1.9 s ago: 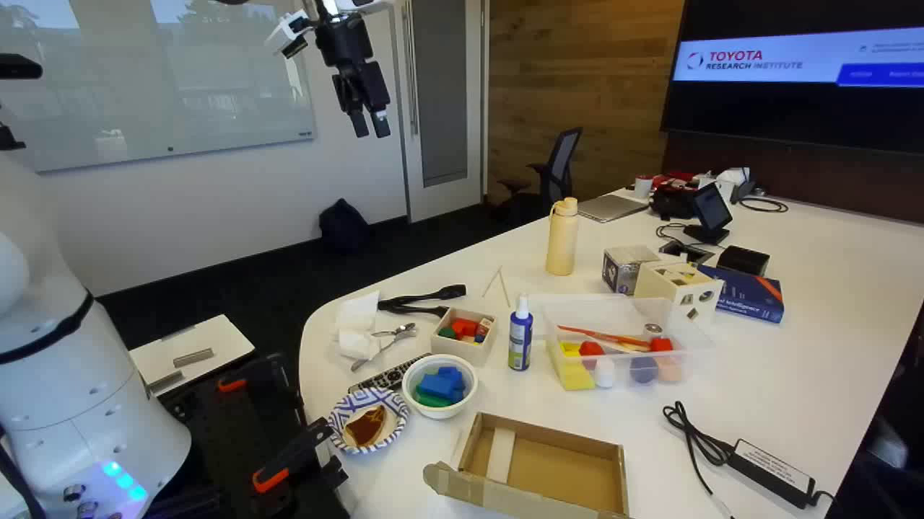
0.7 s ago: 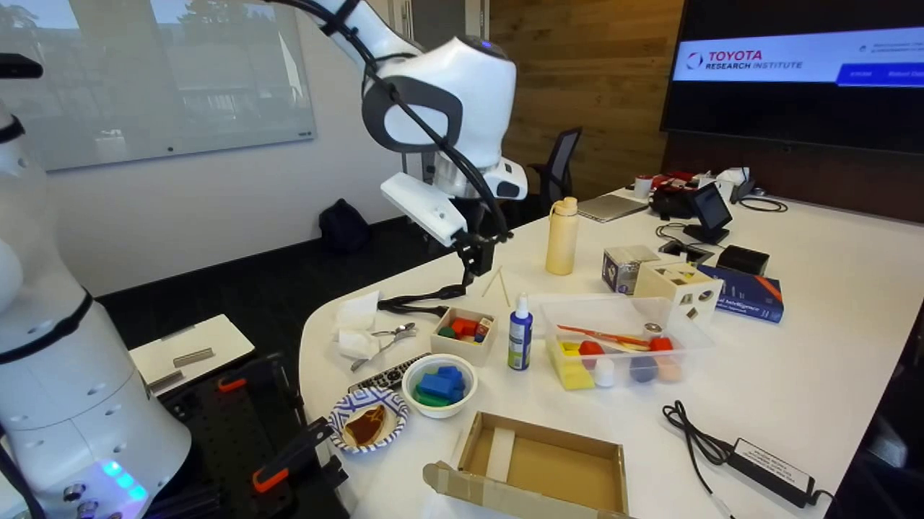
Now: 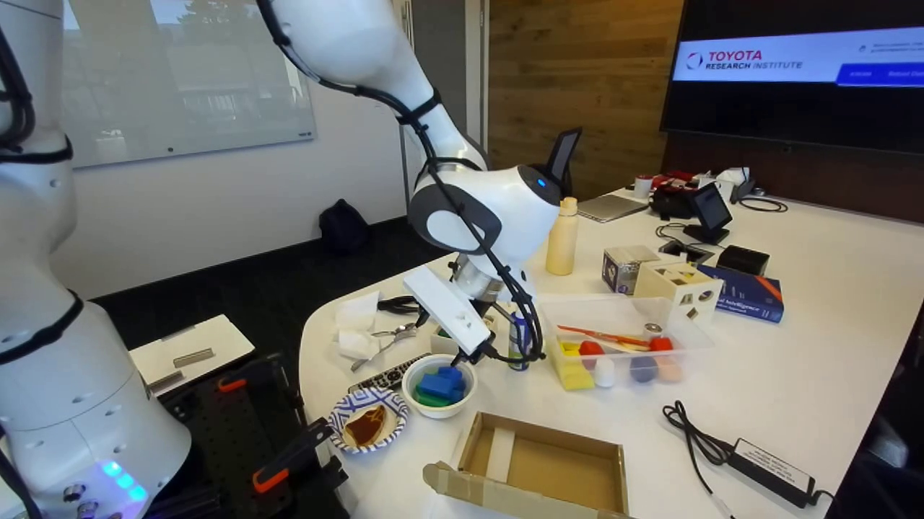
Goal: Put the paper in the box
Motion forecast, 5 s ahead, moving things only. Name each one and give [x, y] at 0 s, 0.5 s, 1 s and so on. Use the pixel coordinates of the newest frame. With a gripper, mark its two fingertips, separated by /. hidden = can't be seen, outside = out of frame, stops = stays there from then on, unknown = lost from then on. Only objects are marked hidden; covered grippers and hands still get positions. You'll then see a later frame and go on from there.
white paper sheet: [469, 512] [469, 512] [469, 512] [469, 512] [469, 512] [469, 512] [469, 512] [469, 512] [454, 511] [425, 504] [420, 502]
open cardboard box: [534, 471] [534, 471] [534, 471] [533, 472] [532, 474] [541, 474] [554, 474] [564, 477] [552, 479] [550, 486] [555, 493]
gripper: [455, 363]/[422, 329] [436, 399]/[407, 360] [438, 416]/[412, 376] [441, 424]/[415, 383] [449, 445]/[425, 401] [452, 452]/[428, 408] [471, 449]/[446, 407] [486, 452]/[459, 413] [468, 447]/[444, 406] [455, 465]/[429, 419] [458, 468]/[430, 425]

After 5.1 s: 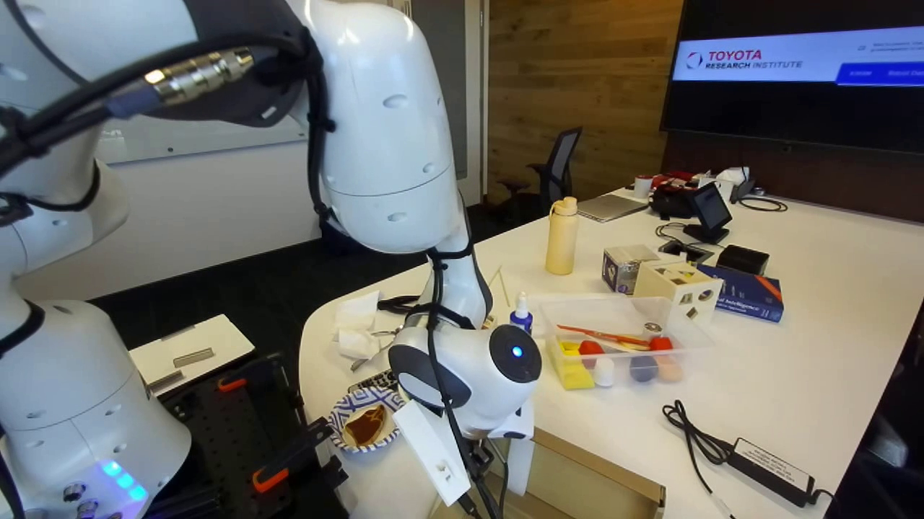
white paper sheet: [419, 502] [416, 502] [416, 502] [411, 497] [400, 494] [390, 489] [419, 479] [451, 480] [470, 488] [490, 496] [538, 496]
open cardboard box: [556, 495] [556, 494] [553, 487] [547, 479] stops
gripper: [460, 468]/[431, 426] [458, 474]/[425, 437] [455, 477]/[427, 450] [439, 461]/[429, 451] [414, 451]/[414, 451] [399, 442]/[399, 442] [429, 429]/[429, 429] [448, 430]/[448, 430] [458, 453]/[458, 453] [461, 459]/[461, 459] [512, 469]/[512, 469]

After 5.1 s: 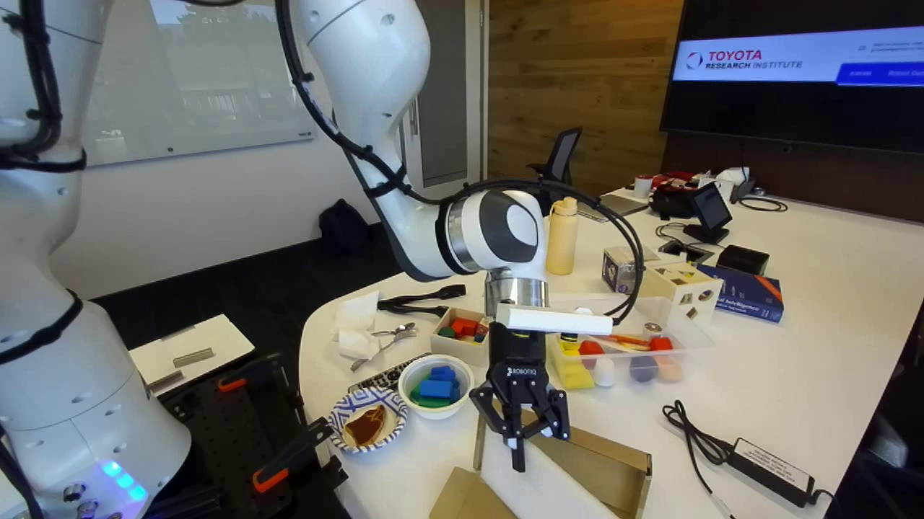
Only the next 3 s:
white paper sheet: [546, 496] [559, 488] [563, 478] [566, 470] [568, 473] [569, 473] [562, 485]
gripper: [518, 469]/[518, 469] [534, 470]/[534, 470] [541, 458]/[541, 458] [545, 445]/[545, 445] [545, 442]/[542, 447] [546, 421]/[532, 445] [545, 414]/[523, 447]

